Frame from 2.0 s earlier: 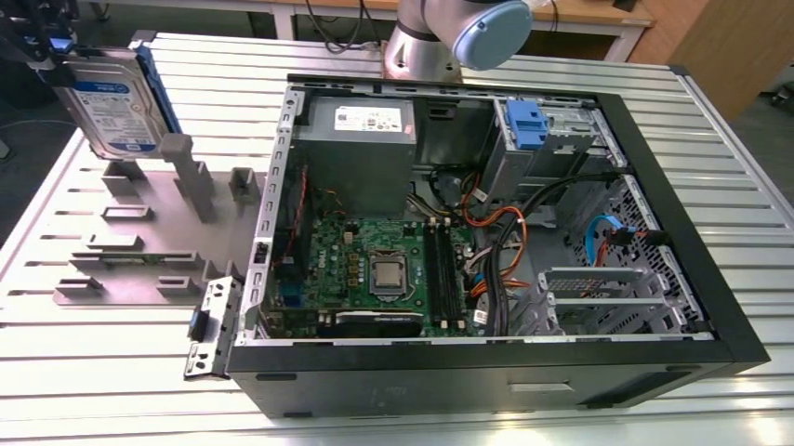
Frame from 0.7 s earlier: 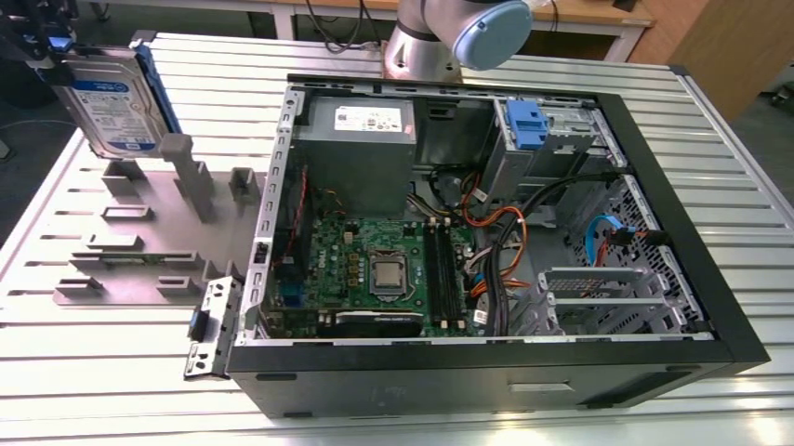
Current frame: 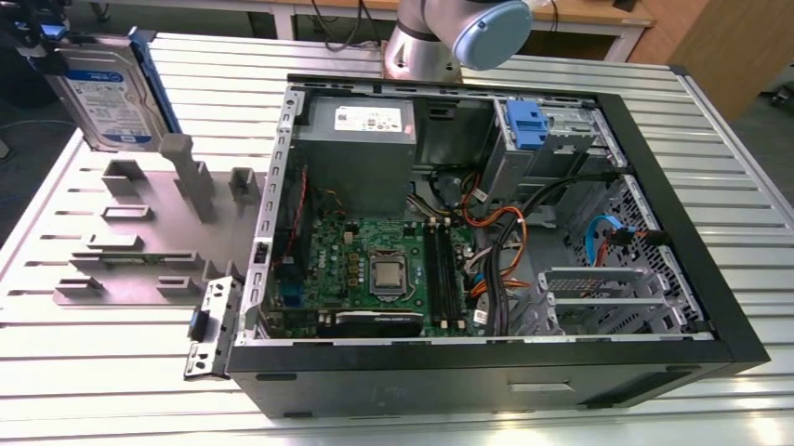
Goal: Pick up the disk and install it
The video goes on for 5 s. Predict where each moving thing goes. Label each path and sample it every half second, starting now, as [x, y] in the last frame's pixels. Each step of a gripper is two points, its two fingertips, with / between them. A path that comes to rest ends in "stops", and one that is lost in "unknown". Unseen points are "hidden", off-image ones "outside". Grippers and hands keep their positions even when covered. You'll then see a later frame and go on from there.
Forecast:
hard disk in blue caddy: [114, 94] [110, 86] [107, 79] [104, 75] [103, 72] [102, 71] [99, 65] [95, 58] [91, 52] [88, 47] [87, 45]
gripper: [72, 62]/[60, 76] [67, 54]/[55, 68] [62, 45]/[48, 59] [58, 39]/[45, 54] [57, 38]/[44, 52] [56, 36]/[42, 50] [53, 31]/[39, 45] [46, 20]/[32, 34] [39, 9]/[24, 23] [37, 5]/[21, 19] [36, 3]/[20, 17]

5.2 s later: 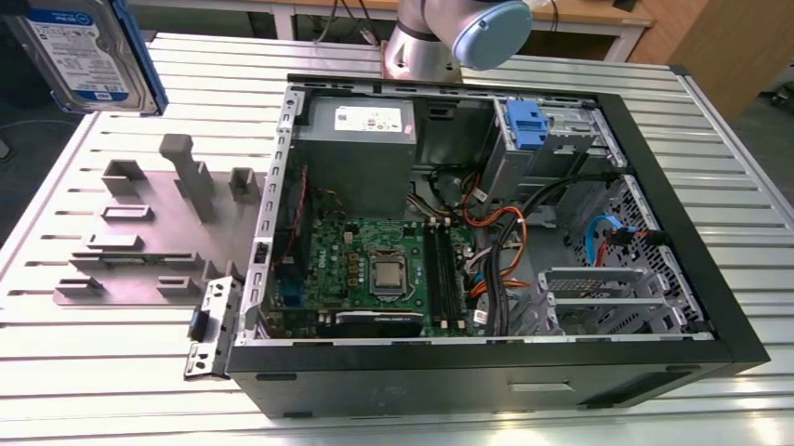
hard disk in blue caddy: [87, 45] [85, 41] [83, 38] [82, 37] [81, 35] [80, 34] stops
gripper: [35, 3]/[20, 16] outside/[14, 8] outside/[14, 7] outside/[13, 7] outside/[11, 4] outside/[10, 2] outside/[9, 0] outside outside stops

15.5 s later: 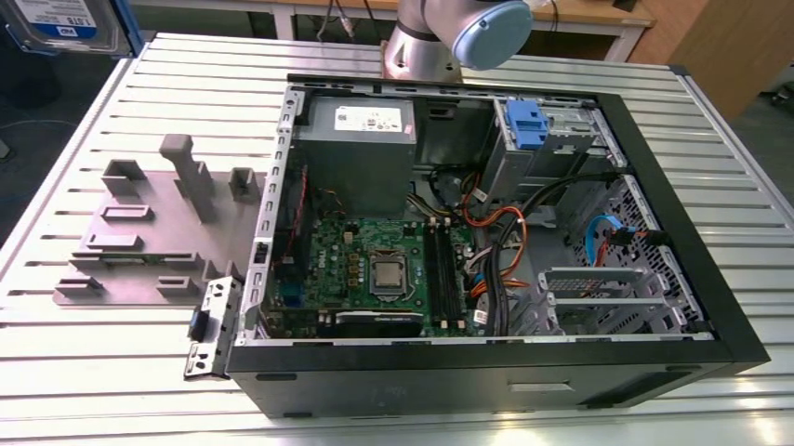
hard disk in blue caddy: [61, 6] [61, 6] [63, 6] [66, 6] [68, 6] [71, 6] [73, 6] [76, 6] [78, 6] stops

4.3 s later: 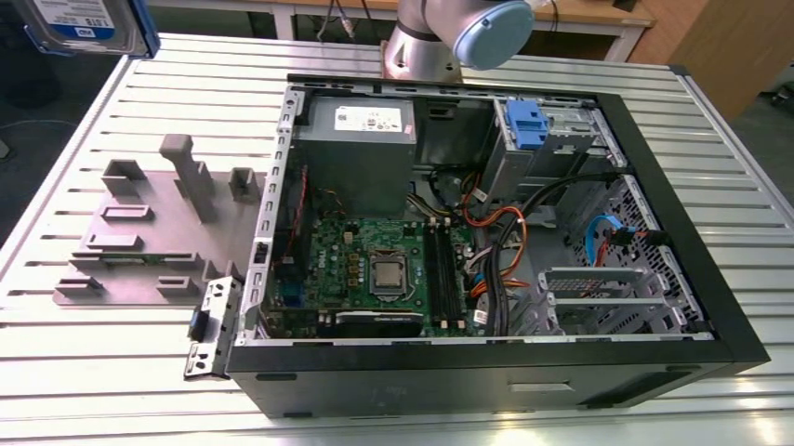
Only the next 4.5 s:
hard disk in blue caddy: [79, 6] [82, 6] [85, 6] [87, 6] [89, 6] [92, 6] [94, 6] [96, 6] stops

